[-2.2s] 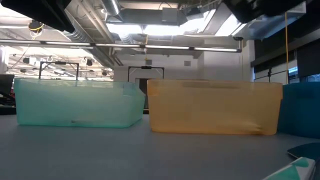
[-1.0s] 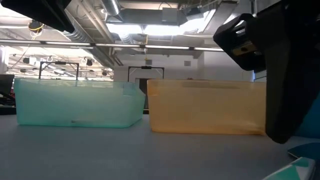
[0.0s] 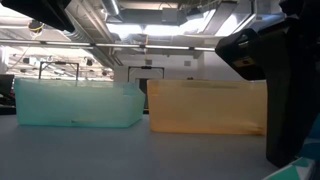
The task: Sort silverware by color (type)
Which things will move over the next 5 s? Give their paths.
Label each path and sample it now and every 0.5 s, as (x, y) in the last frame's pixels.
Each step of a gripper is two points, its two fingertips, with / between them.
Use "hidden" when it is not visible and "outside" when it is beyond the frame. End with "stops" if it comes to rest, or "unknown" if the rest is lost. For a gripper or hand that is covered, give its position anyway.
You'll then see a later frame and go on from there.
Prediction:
knife with teal and white handle: (299, 168) (288, 173) (280, 177) (265, 160) (213, 82) (247, 27) hidden hidden (102, 1) hidden hidden
robot's left gripper: (73, 30)/(64, 29) (73, 30)/(64, 29) (73, 30)/(64, 29) (70, 31)/(61, 29) (71, 27)/(61, 24) (69, 21)/(58, 15) outside outside outside outside outside
robot's right gripper: outside/(280, 163) outside outside outside (276, 90)/(268, 91) outside outside outside (130, 4)/(130, 3) (123, 1)/(123, 0) outside

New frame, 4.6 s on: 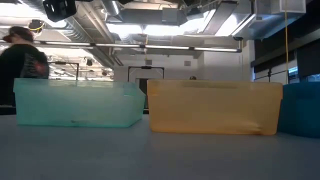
knife with teal and white handle: hidden hidden hidden hidden hidden hidden (109, 9) (118, 10) hidden hidden hidden
robot's left gripper: outside outside outside outside outside (97, 4)/(97, 0) (117, 20)/(117, 17) (134, 7)/(135, 5) outside outside outside

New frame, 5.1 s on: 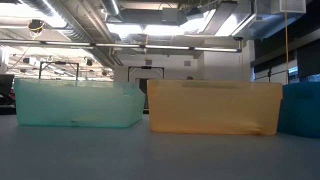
knife with teal and white handle: hidden hidden hidden hidden hidden hidden (189, 39) (188, 59) (188, 79) (187, 85) (189, 88)
robot's left gripper: outside outside outside outside outside outside outside outside (72, 7)/(65, 3) (80, 23)/(76, 21) (85, 38)/(81, 36)
robot's right gripper: outside outside outside outside outside (183, 2)/(183, 2) (181, 48)/(181, 49) (188, 80)/(188, 80) (193, 95)/(194, 95) (188, 92)/(188, 92) (194, 93)/(194, 94)

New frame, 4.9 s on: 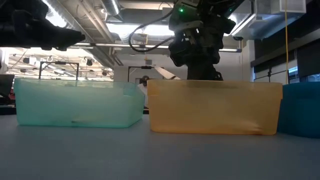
knife with teal and white handle: (188, 87) (195, 94) (195, 102) (196, 110) (196, 115) (196, 116) (197, 122) stops
robot's left gripper: (85, 37)/(81, 35) (85, 45)/(81, 43) stops
robot's right gripper: (190, 92)/(190, 92) (201, 96)/(201, 96) (209, 97)/(209, 97) (211, 112)/(211, 112) (206, 116)/(206, 116) (203, 115)/(208, 118) (199, 107)/(201, 109) (193, 78)/(193, 78) (207, 21)/(207, 22) (231, 33)/(231, 33) (245, 43)/(245, 43)

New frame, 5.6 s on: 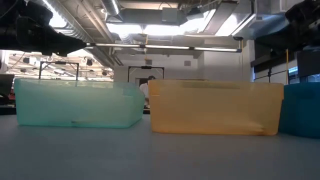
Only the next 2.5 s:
robot's right gripper: (257, 40)/(257, 40) (252, 48)/(252, 48) stops

